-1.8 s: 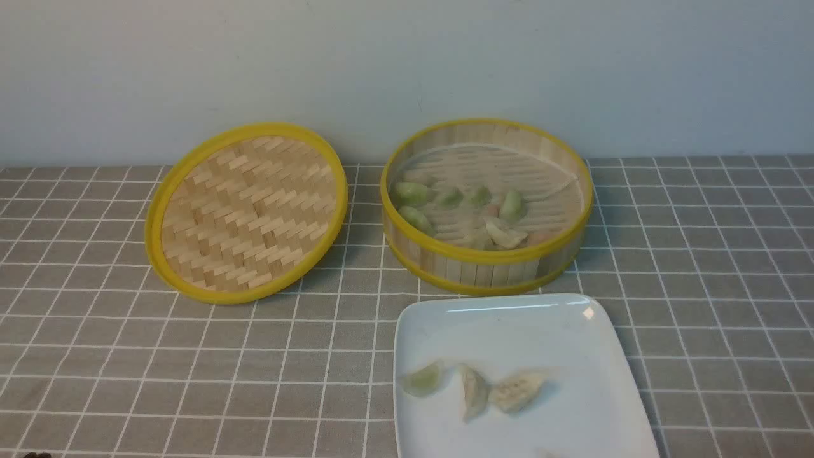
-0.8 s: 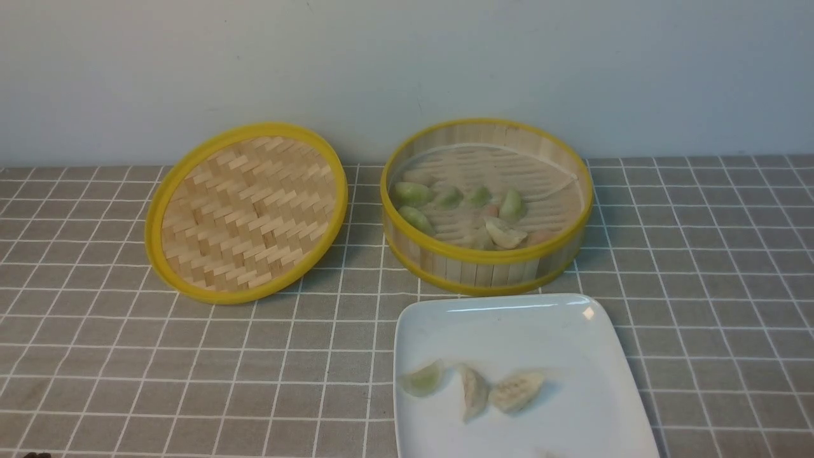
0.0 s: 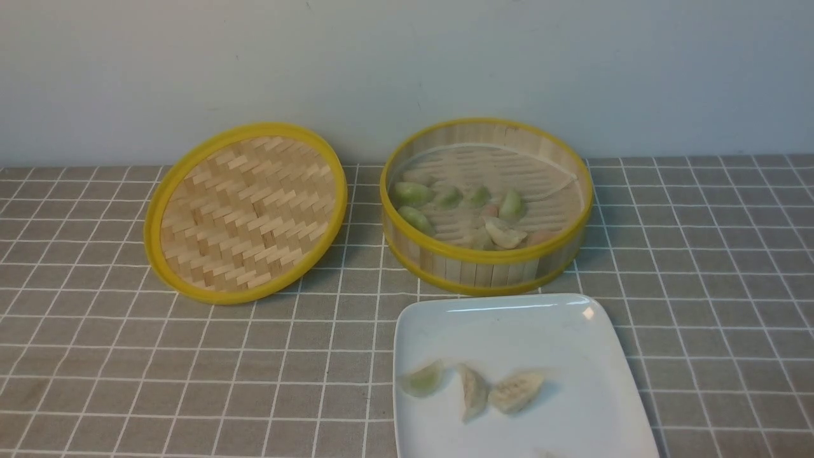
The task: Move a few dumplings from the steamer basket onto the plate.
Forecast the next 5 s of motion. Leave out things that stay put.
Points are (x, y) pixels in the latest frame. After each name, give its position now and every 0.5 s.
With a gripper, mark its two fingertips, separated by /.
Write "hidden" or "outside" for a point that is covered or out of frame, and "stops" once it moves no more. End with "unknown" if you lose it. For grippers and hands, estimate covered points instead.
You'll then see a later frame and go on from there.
green dumpling: (416, 220) (416, 220) (416, 220) (416, 220) (416, 220) (416, 220) (436, 226) (441, 228) (441, 228) (438, 227) (432, 197)
white dumpling: (505, 234) (505, 234) (505, 234) (505, 234) (505, 234) (505, 234) (520, 239) stops
robot's left gripper: outside outside (184, 173)/(184, 173) (370, 158)/(370, 158) (438, 183)/(448, 189) (413, 207)/(444, 228) (447, 218)/(455, 221) (471, 203)/(486, 210) (433, 201)/(470, 216) (447, 226)/(464, 235) (450, 94)/(472, 103)
robot's right gripper: outside outside outside outside (773, 330)/(775, 330) (748, 332)/(750, 331) (747, 332)/(749, 332) (745, 337)/(747, 337) (745, 337)/(746, 337) (745, 337)/(746, 336) (746, 325)/(748, 325)

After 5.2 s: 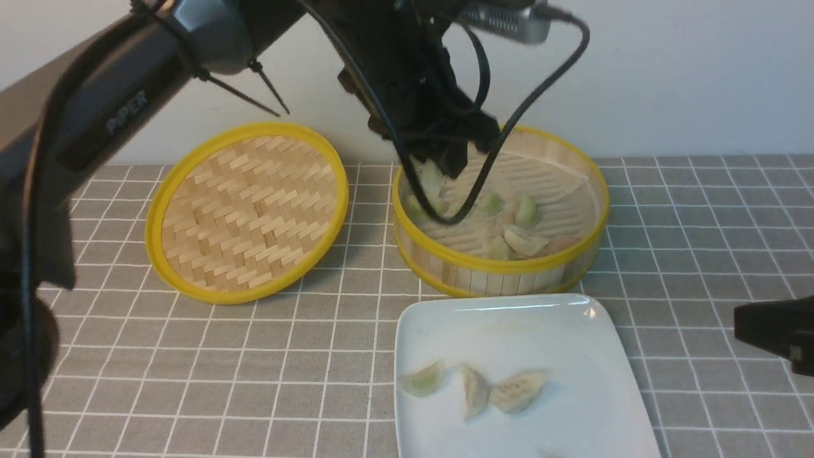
green dumpling: (430, 182) (440, 345) (434, 409) (427, 408) stops
green dumpling: (525, 211) (525, 211) (525, 211) (525, 211) (525, 211) (525, 211) (534, 211) (556, 109) (524, 346) (518, 350) (516, 351)
robot's left gripper: (440, 154)/(463, 164) (447, 390)/(465, 406) (449, 394)/(482, 424) (447, 329)/(449, 330) (348, 337)/(348, 337) (206, 345)/(206, 345) (132, 298)/(132, 298) (129, 296)/(129, 296) stops
robot's right gripper: (746, 323)/(748, 323) (744, 319)/(746, 319) (742, 306)/(744, 306) (685, 154)/(686, 154) (557, 160)/(577, 160) (513, 198)/(546, 199) (521, 205)/(542, 205) (538, 98)/(564, 99) (507, 334)/(531, 328) (499, 248)/(545, 233) (516, 229)/(559, 219)

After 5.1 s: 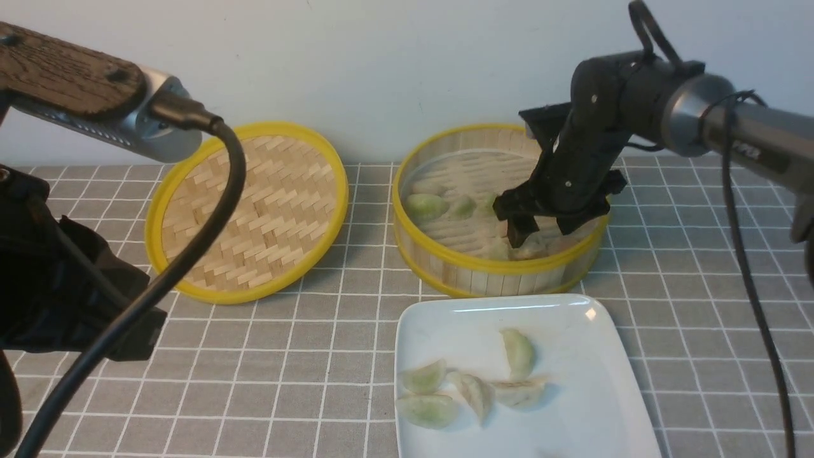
white dumpling: (532, 243) hidden (566, 209) (573, 339) (545, 361) stops
robot's left gripper: (130, 290)/(130, 290) (131, 291)/(131, 291) (131, 291)/(131, 291) (133, 294)/(133, 294) (129, 290)/(129, 290) (160, 236)/(160, 236) (225, 177)/(225, 177) (171, 196)/(171, 196) outside outside outside
robot's right gripper: (514, 239)/(557, 229) (521, 214)/(544, 209) (548, 139)/(574, 135) (554, 349)/(579, 343) (553, 337)/(596, 321) (740, 91)/(740, 91) outside outside outside stops

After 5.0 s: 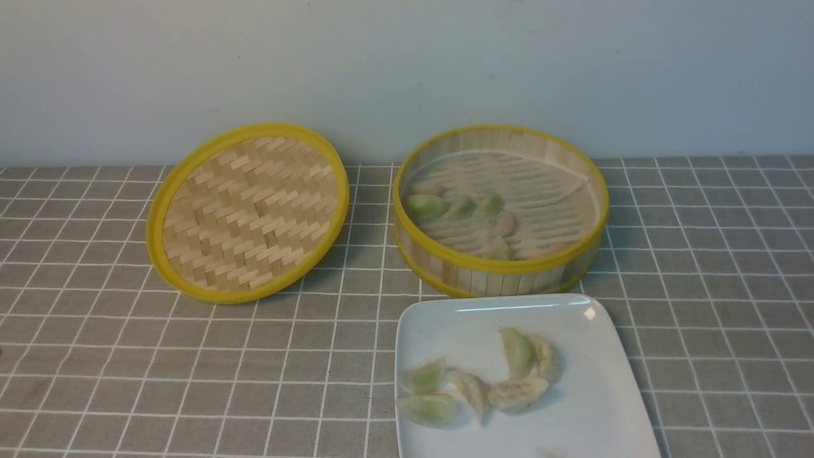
robot's left gripper: outside (27, 443)/(27, 443) outside stops

